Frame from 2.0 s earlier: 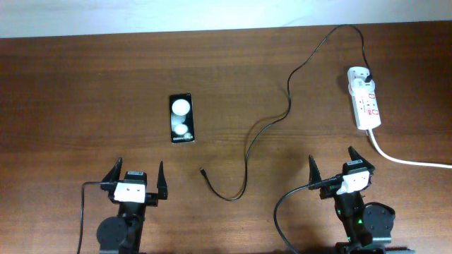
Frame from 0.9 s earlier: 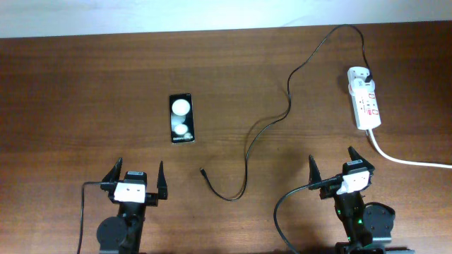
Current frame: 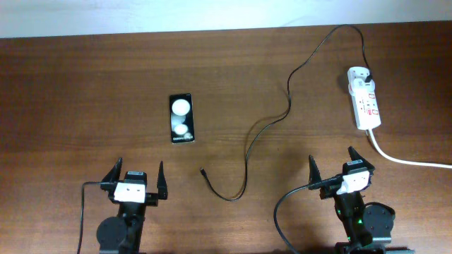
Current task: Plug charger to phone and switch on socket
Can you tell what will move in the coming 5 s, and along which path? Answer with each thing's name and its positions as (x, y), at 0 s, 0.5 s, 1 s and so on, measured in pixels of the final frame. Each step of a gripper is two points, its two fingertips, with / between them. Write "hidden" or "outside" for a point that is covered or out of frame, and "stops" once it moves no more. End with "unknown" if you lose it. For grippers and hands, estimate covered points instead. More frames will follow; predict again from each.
robot's left gripper: (122, 159)/(161, 162) (122, 159)/(161, 162) (122, 159)/(161, 162) (122, 159)/(161, 162) (122, 159)/(161, 162) (122, 159)/(161, 162) (122, 159)/(161, 162) (119, 159)/(159, 162) (120, 93)/(162, 101) (170, 114)/(170, 114) (162, 111)/(170, 110)

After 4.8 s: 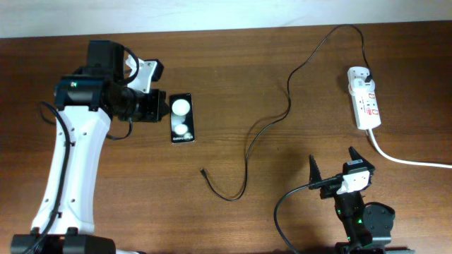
black smartphone: (182, 119) (182, 119) (182, 119) (182, 121) (181, 129) stops
robot's left gripper: (169, 110)/(169, 110) (156, 125)/(188, 120) (165, 112)/(197, 107) (171, 119)/(194, 116) (167, 135)/(197, 131) (167, 135)/(197, 131) (167, 135)/(197, 131) (167, 135)/(197, 131) (167, 135)/(197, 130) (168, 135)/(198, 130) (167, 130)/(197, 126)

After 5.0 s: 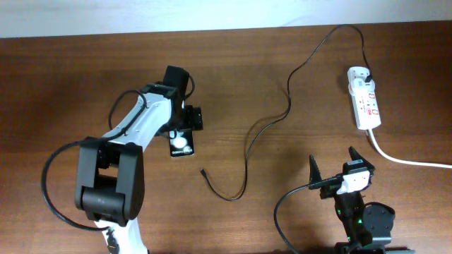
robot's left gripper: (167, 130)/(197, 126) (166, 137)/(196, 133) (166, 136)/(196, 132) (169, 135)/(193, 131) (169, 135)/(194, 131) (170, 135)/(193, 132) stops

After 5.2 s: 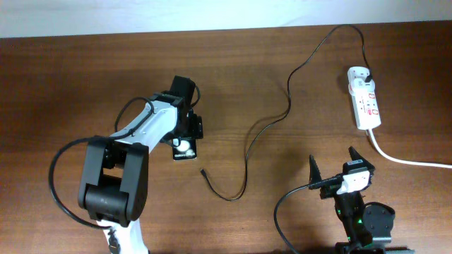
black smartphone: (184, 135) (182, 135) (183, 133) (183, 131) (185, 129) (190, 126) (198, 125) (201, 125) (201, 125) (201, 125) (197, 123)
robot's left gripper: (173, 137)/(198, 134) (170, 137)/(200, 134) (173, 137)/(198, 134) (173, 139)/(196, 137) (175, 130)/(197, 126) (180, 128)/(201, 124) (190, 127)/(209, 124) stops
robot's right gripper: (312, 156)/(349, 148) (312, 156)/(349, 148) (312, 156)/(349, 148) (312, 156)/(349, 148) (312, 156)/(349, 148) (312, 156)/(349, 148) (307, 157)/(343, 147) (310, 147)/(341, 140) (267, 114)/(282, 118) (198, 142)/(215, 140) (197, 134)/(205, 134)

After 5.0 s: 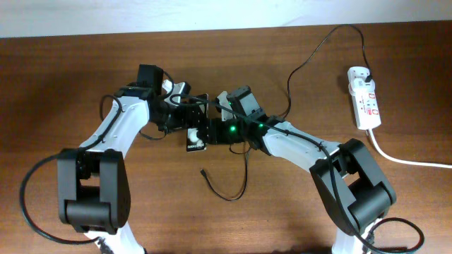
black smartphone: (197, 123) (197, 123) (187, 104) (184, 94) (183, 104) (182, 126) (182, 138) (179, 132) (176, 125) (172, 119) (182, 119)
robot's left gripper: (190, 126)/(208, 122) (190, 126)/(208, 121) (192, 90)/(194, 90) (196, 91)/(196, 91) (196, 91)/(196, 91) (187, 124)/(188, 124) (185, 134)/(186, 134) (183, 139)/(187, 139) (183, 137)/(188, 138) (176, 116)/(177, 115) (190, 116)/(190, 116)
robot's right gripper: (197, 134)/(205, 134) (200, 133)/(200, 133) (190, 118)/(191, 118) (191, 107)/(191, 107) (190, 106)/(197, 107) (222, 147)/(243, 148) (224, 147)/(248, 145) (224, 147)/(248, 145) (224, 146)/(248, 145) (221, 143)/(241, 136) (211, 160)/(239, 146)

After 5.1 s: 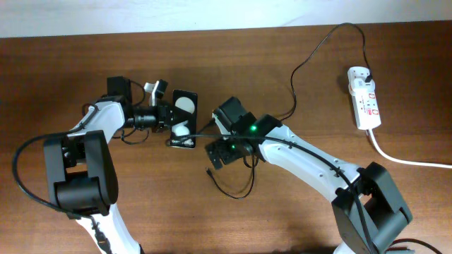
black smartphone: (184, 119) (185, 118) (185, 118) (185, 118) (185, 118) (185, 118) (184, 118) (178, 117) stops
black charger cable: (292, 113) (292, 113) (292, 113) (292, 113) (292, 113) (292, 113) (291, 113) (286, 114) (280, 115) stops
robot's left gripper: (191, 115)/(191, 115) (191, 115)/(191, 115) (191, 114)/(192, 114) (191, 114)/(192, 114) (191, 114)/(192, 114) (191, 114)/(192, 114) (191, 114)/(192, 114) (181, 112)/(181, 112) (179, 111)/(179, 111) (184, 110)/(184, 110) (163, 114)/(163, 114)
robot's right gripper: (210, 157)/(238, 142) (210, 154)/(238, 139) (210, 154)/(238, 139) (207, 150)/(235, 136) (211, 156)/(211, 156) (205, 183)/(213, 176) (210, 181)/(213, 178) (191, 167)/(191, 167) (182, 169)/(182, 169) (182, 164)/(182, 164) (182, 165)/(182, 165)

